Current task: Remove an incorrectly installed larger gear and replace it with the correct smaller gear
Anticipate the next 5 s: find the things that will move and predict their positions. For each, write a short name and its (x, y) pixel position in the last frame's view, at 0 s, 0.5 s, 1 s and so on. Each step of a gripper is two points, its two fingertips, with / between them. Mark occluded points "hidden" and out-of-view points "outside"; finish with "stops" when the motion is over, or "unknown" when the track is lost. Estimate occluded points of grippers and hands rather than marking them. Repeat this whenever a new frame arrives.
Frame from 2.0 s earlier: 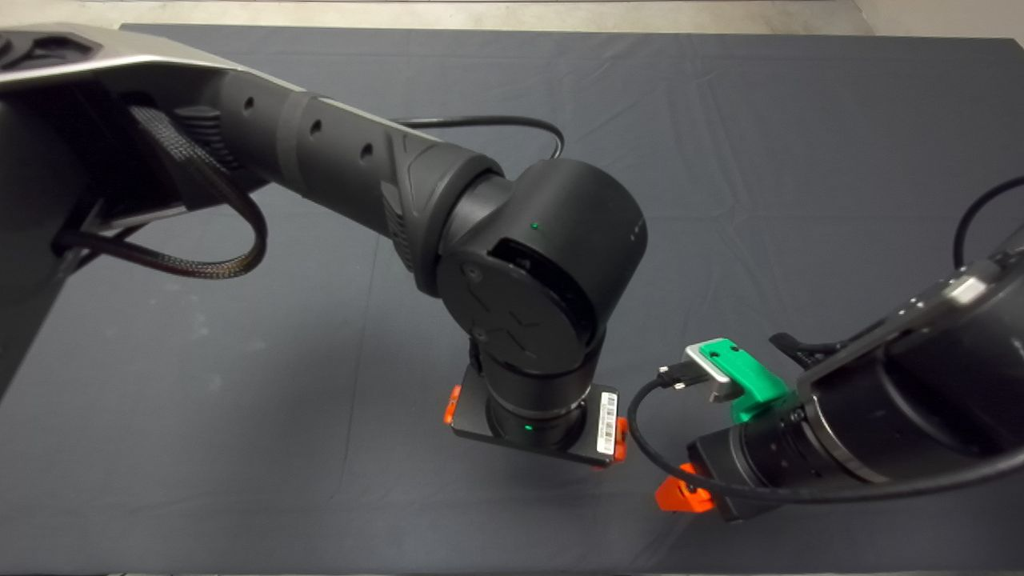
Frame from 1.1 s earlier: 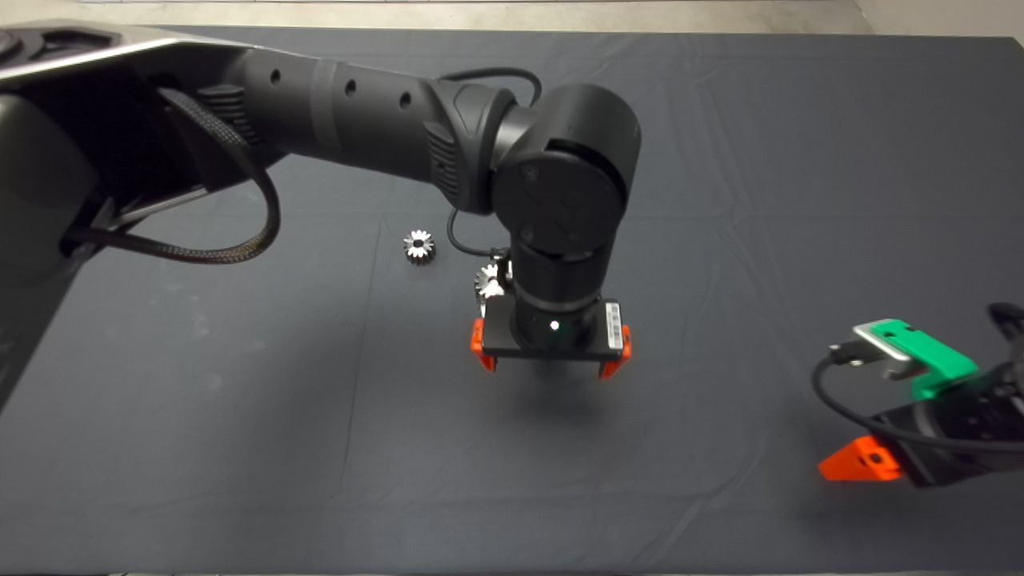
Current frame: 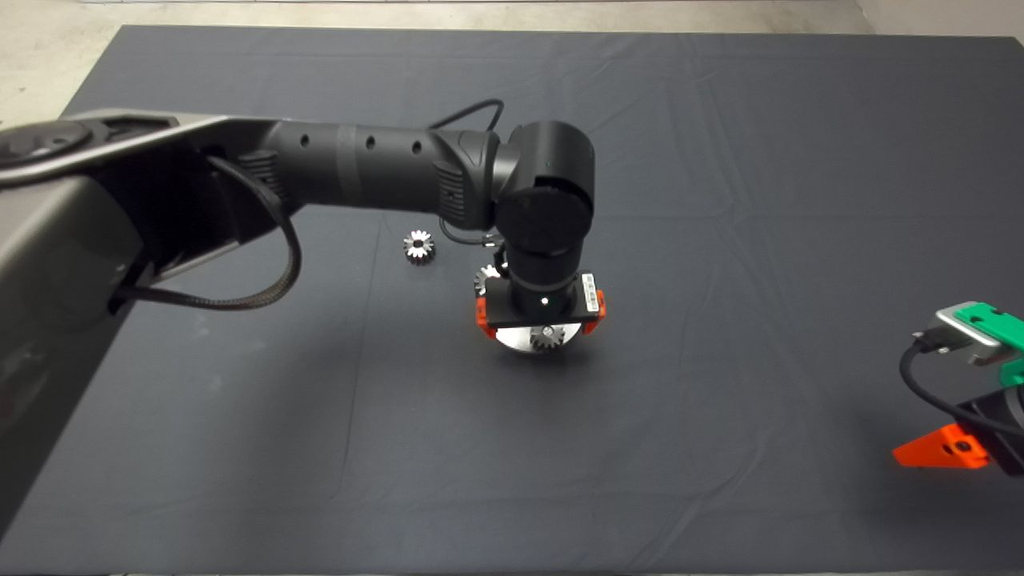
robot's left gripper: (506, 334)/(582, 325) (498, 313)/(568, 309) (485, 300)/(552, 298) (478, 288)/(545, 285) (481, 302)/(546, 298) (483, 304)/(542, 301) (474, 277)/(526, 275) (470, 276)/(522, 273) (463, 301)/(516, 295) stops
robot's right gripper: (909, 462)/(988, 435) (903, 465)/(979, 435) (882, 461)/(958, 432) (881, 467)/(957, 437) stops

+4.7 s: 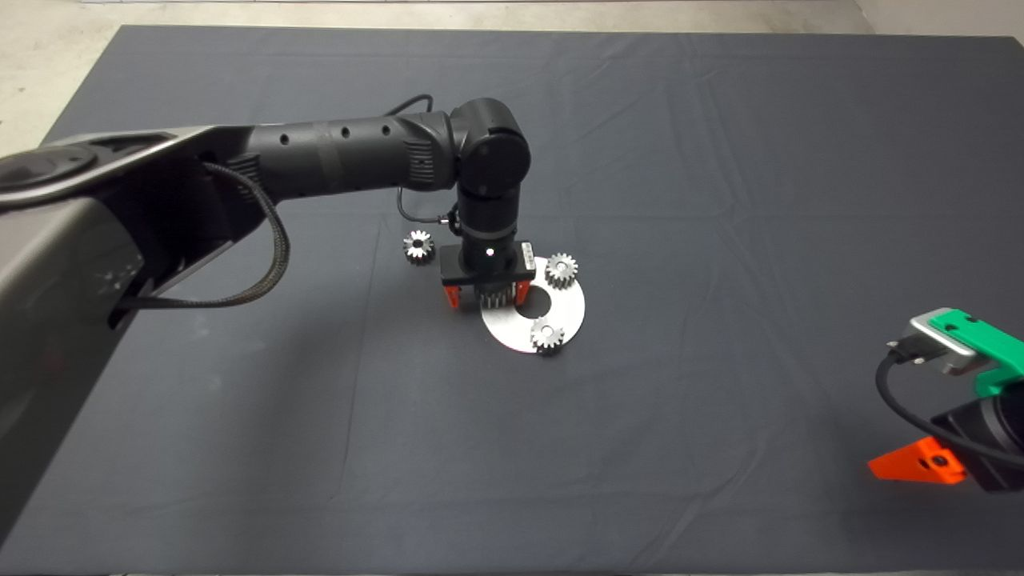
larger metal gear: (494, 286) (494, 286) (494, 286) (494, 286) (491, 261) (485, 208) (422, 221) (370, 251) (350, 280) (355, 299) (355, 299)
robot's left gripper: (468, 308)/(518, 302) (471, 301)/(515, 296) (478, 300)/(514, 296) (481, 300)/(512, 296) (481, 298)/(511, 296) (472, 221)/(504, 219) (431, 234)/(464, 231) (348, 256)/(382, 251) (333, 289)/(367, 282) (336, 288)/(377, 281) (367, 284)/(414, 278)

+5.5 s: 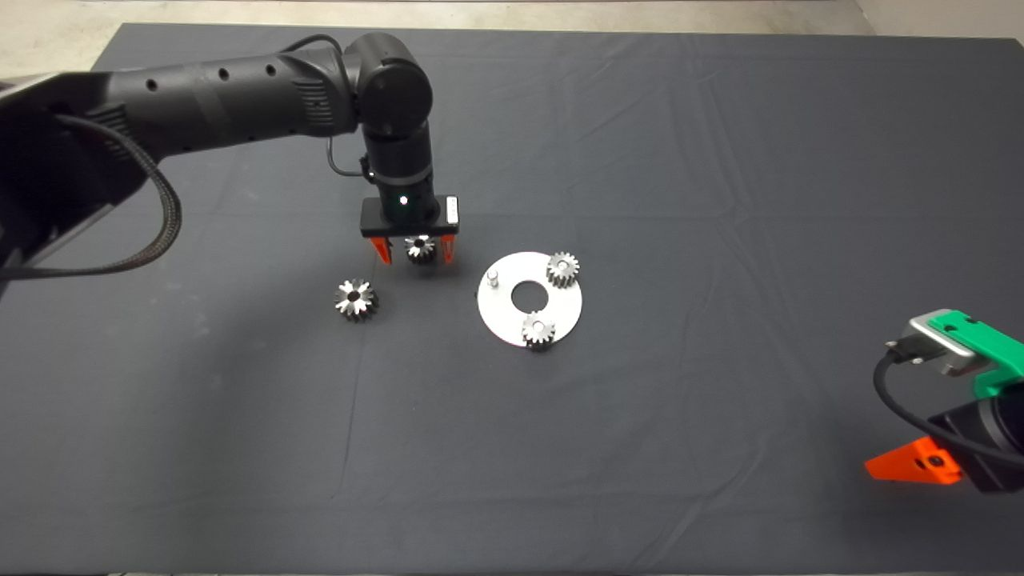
robot's left gripper: (400, 264)/(447, 260) (389, 241)/(437, 238) (393, 240)/(441, 238) (398, 242)/(444, 239) (395, 242)/(441, 239) (397, 242)/(439, 239) (397, 244)/(440, 241) (402, 253)/(444, 249) (407, 252)/(441, 249) stops
robot's right gripper: (882, 474)/(961, 445) (881, 474)/(961, 445) (880, 470)/(959, 440) (879, 461)/(959, 431) (882, 453)/(962, 424) (885, 448)/(966, 419) stops

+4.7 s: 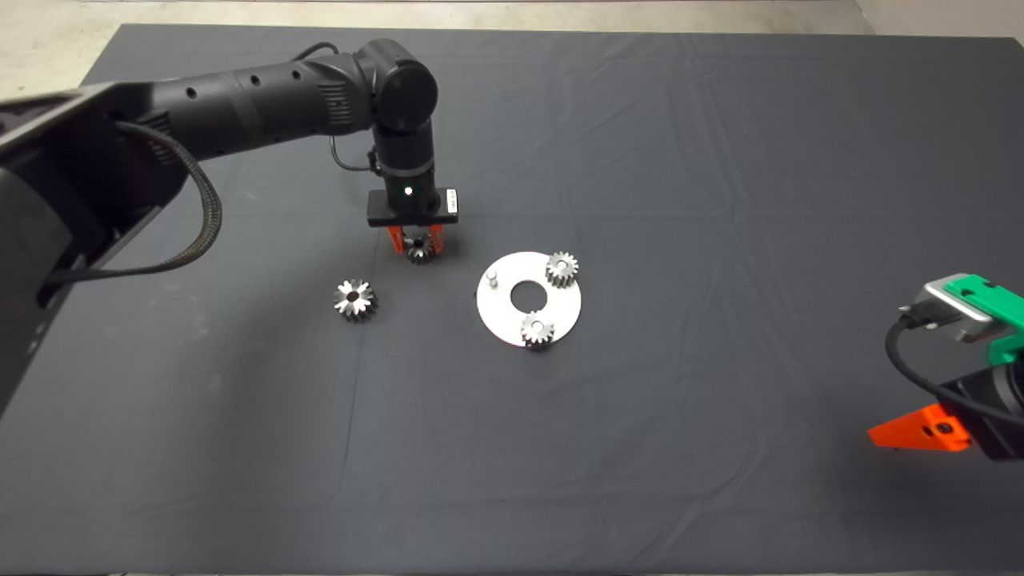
smaller metal gear: (419, 246) (419, 243) (422, 197) (461, 220) (493, 256) (493, 255) (496, 250) (497, 258) (495, 274) stops
robot's left gripper: (412, 252)/(436, 250) (414, 252)/(435, 250) (417, 201)/(437, 200) (458, 225)/(480, 225) (488, 267)/(512, 268) (483, 263)/(505, 264) (490, 248)/(512, 248) (490, 251)/(511, 251) (489, 284)/(509, 284) (487, 282)/(507, 282) (485, 270)/(506, 271)
robot's right gripper: (885, 441)/(966, 413) (880, 441)/(961, 411) (875, 437)/(955, 407) (848, 402)/(927, 376) (817, 380)/(893, 354) (823, 369)/(901, 341) (826, 377)/(904, 347) (831, 385)/(909, 354) (845, 380)/(926, 349) stops

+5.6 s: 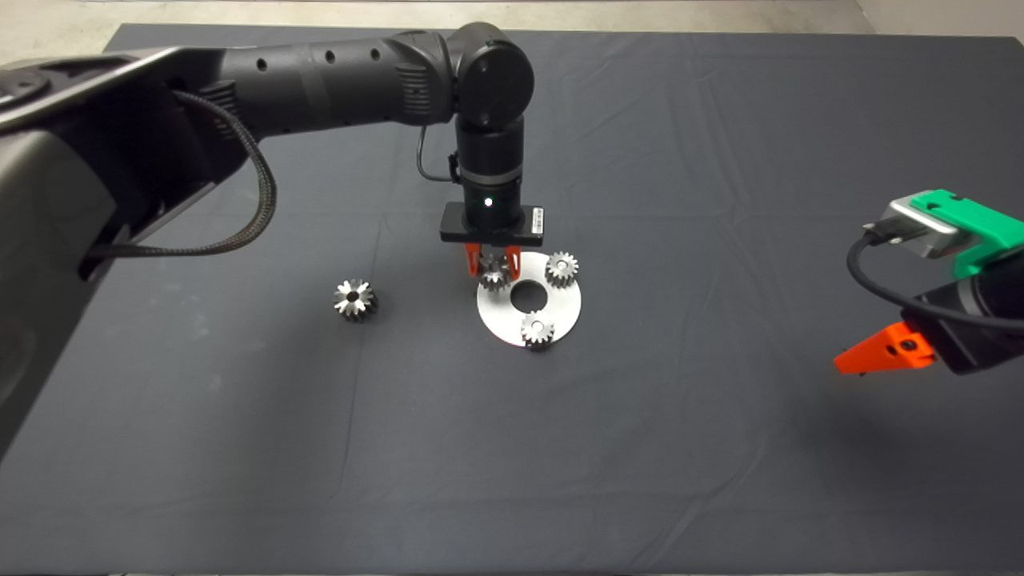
robot's left gripper: (488, 275)/(509, 275) (483, 271)/(504, 271) (484, 277)/(504, 278) (483, 284)/(502, 285) (484, 288)/(503, 288) (482, 284)/(508, 285) (483, 275)/(520, 277) (461, 215)/(510, 218) (442, 179)/(507, 187) (429, 267)/(504, 282) (402, 327)/(483, 337)
robot's right gripper: (850, 369)/(933, 339) (851, 367)/(934, 337) (851, 366)/(935, 336) (851, 366)/(935, 336) (849, 366)/(932, 336) (849, 366)/(932, 336) (848, 364)/(931, 334) (849, 337)/(935, 312) (850, 284)/(942, 257) (816, 320)/(910, 280) (799, 398)/(889, 359)

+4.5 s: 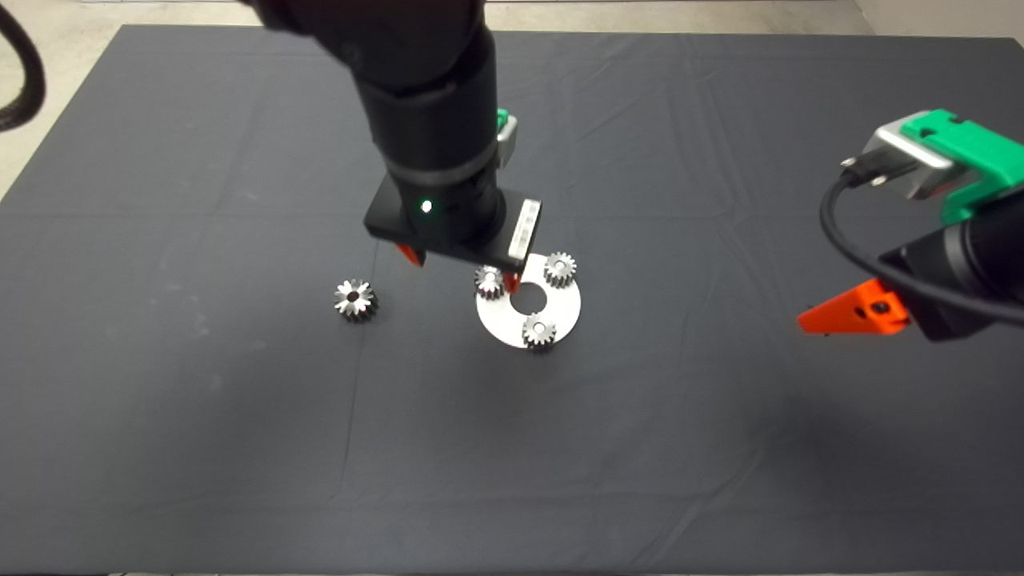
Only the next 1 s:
robot's left gripper: (428, 273)/(503, 289) (399, 329)/(481, 339) (381, 354)/(464, 365)
robot's right gripper: (814, 324)/(908, 284) (799, 400)/(888, 361) (800, 401)/(890, 363)

